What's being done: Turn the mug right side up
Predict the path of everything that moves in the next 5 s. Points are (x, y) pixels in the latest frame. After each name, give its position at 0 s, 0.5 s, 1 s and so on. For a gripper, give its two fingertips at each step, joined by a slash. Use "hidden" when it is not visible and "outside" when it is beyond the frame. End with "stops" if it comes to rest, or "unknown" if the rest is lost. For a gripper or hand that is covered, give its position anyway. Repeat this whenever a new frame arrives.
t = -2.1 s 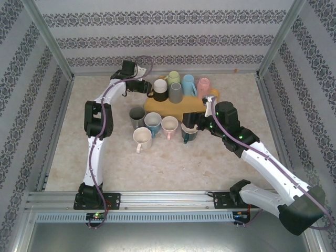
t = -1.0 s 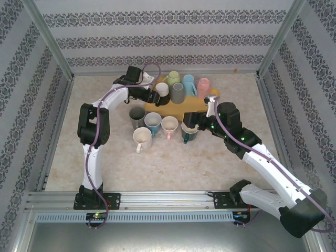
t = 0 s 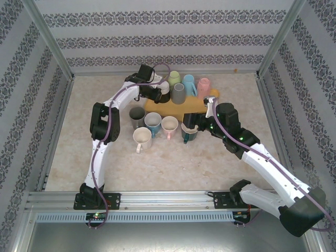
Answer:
black mug with white base: (163, 92) (160, 92) (156, 82) (148, 69) (152, 77) (151, 86) (152, 88) (155, 91) (164, 95) (194, 106) (213, 119)
robot's left gripper: (157, 96)/(159, 97) (154, 96)/(155, 97) (153, 86)/(154, 87) (146, 77)/(147, 77) (150, 88)/(150, 88) (149, 100)/(149, 100) (151, 102)/(150, 102) (153, 104)/(153, 104) (150, 107)/(149, 110) (119, 105)/(130, 105) (117, 113)/(132, 117)
robot's right gripper: (184, 115)/(197, 114) (185, 115)/(198, 114) (187, 114)/(200, 113) (187, 111)/(199, 110) (175, 104)/(181, 106) (162, 106)/(165, 106) (160, 105)/(161, 105) (158, 104)/(158, 104) (166, 109)/(166, 109) (200, 120)/(201, 120) (216, 130)/(218, 130)

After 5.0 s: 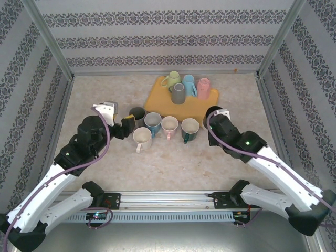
black mug with white base: (213, 119) hidden hidden hidden hidden (208, 132) stops
robot's left gripper: (117, 113)/(132, 116) (115, 114)/(131, 119) (116, 115)/(131, 119) (117, 115)/(132, 120) (118, 115)/(133, 120) (127, 117)/(141, 121) (145, 112)/(157, 117) (143, 119)/(156, 124) (143, 119)/(155, 124) (141, 117)/(154, 122) (141, 117)/(154, 122)
robot's right gripper: (216, 130)/(218, 130) (212, 141)/(213, 141) (210, 142)/(212, 142) (208, 142)/(211, 142) (205, 140)/(212, 140) (211, 132)/(224, 132) (213, 118)/(226, 120) (198, 85)/(215, 86) (198, 80)/(214, 81) (199, 81)/(212, 82) (199, 83)/(213, 84)

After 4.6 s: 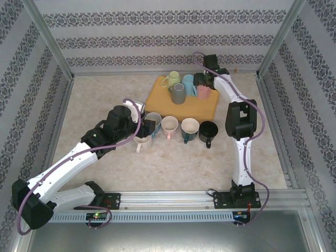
tall pink mug: (203, 88) (204, 88) (205, 89) (208, 94) (209, 95) (209, 95) (210, 95) (208, 78) (196, 82) (181, 91) (166, 101)
robot's left gripper: (141, 117)/(154, 122) (140, 116)/(153, 122) (139, 116)/(153, 121) (139, 115)/(152, 121) (139, 115)/(152, 121) (138, 115)/(152, 121) (138, 115)/(151, 121) (137, 114)/(152, 120) (140, 104)/(152, 103) (148, 114)/(152, 103) (152, 109)/(151, 97)
robot's right gripper: (198, 81)/(212, 82) (199, 84)/(213, 85) (200, 85)/(211, 86) (204, 90)/(215, 91) (204, 92)/(217, 93) (203, 92)/(217, 93) (206, 93)/(217, 94) (210, 71)/(223, 72) (174, 95)/(185, 85) (168, 107)/(176, 94) (166, 111)/(174, 97)

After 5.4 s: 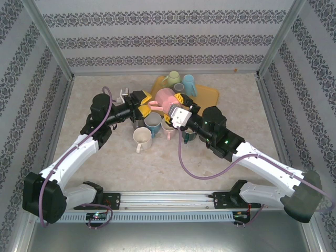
tall pink mug: (166, 102) (165, 102) (166, 100) (157, 97) (162, 115) (174, 147) (172, 149) (167, 148) (164, 145) (162, 143) (161, 142)
robot's left gripper: (152, 105)/(151, 96) (155, 104)/(154, 99) (156, 101)/(155, 99) (149, 96)/(148, 94) (143, 102)/(145, 103) (170, 154)/(172, 157) (165, 151)/(167, 154) (161, 151)/(163, 153) (158, 150)/(160, 151) (156, 148)/(159, 149) (153, 148)/(158, 150)
robot's right gripper: (166, 113)/(174, 99) (164, 113)/(172, 99) (166, 112)/(174, 97) (166, 117)/(180, 96) (188, 91)/(209, 79) (192, 92)/(213, 85) (192, 95)/(213, 88) (190, 95)/(211, 89) stops

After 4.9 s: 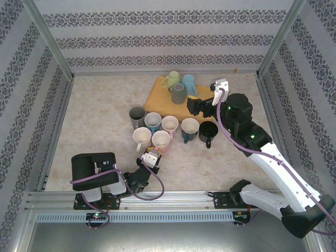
tall light blue mug: (189, 85) (189, 85) (189, 85) (189, 85) (189, 85) (189, 85) (190, 86) (191, 87) (193, 89) (195, 92) (198, 88)
robot's left gripper: (153, 148)/(158, 150) (151, 146)/(160, 150) (149, 142)/(158, 146) (142, 112)/(155, 115) (131, 108)/(146, 114) (129, 114)/(145, 120) stops
robot's right gripper: (190, 96)/(210, 90) (189, 97)/(208, 91) (188, 98)/(208, 92) (188, 84)/(206, 82) (187, 69)/(205, 68) (183, 75)/(198, 74) (183, 81)/(197, 80) (186, 80)/(196, 80) (190, 86)/(202, 86) (191, 88)/(206, 87) (192, 93)/(203, 92)

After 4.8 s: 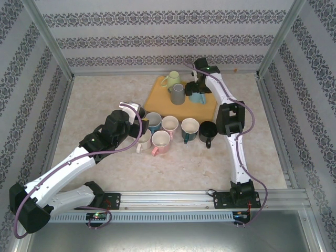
tall light blue mug: (197, 93) (199, 81) (202, 68) (197, 66) (187, 71) (178, 78) (174, 84) (177, 98) (184, 128) hidden hidden
robot's left gripper: (129, 113)/(145, 120) (129, 113)/(145, 120) (130, 113)/(146, 119) (154, 102)/(165, 107) (174, 95)/(172, 94) (172, 93)/(169, 96) (171, 97)/(171, 97) (167, 102)/(167, 102) (175, 131)/(176, 132) (173, 161)/(174, 162) (173, 160)/(174, 161)
robot's right gripper: (191, 93)/(204, 92) (192, 93)/(204, 92) (196, 63)/(210, 65) (195, 58)/(201, 66) (185, 63)/(185, 71) (174, 70)/(174, 78) (170, 77)/(171, 85) (185, 78)/(191, 84) (216, 87)/(232, 94) (222, 97)/(240, 106) (223, 104)/(241, 112)

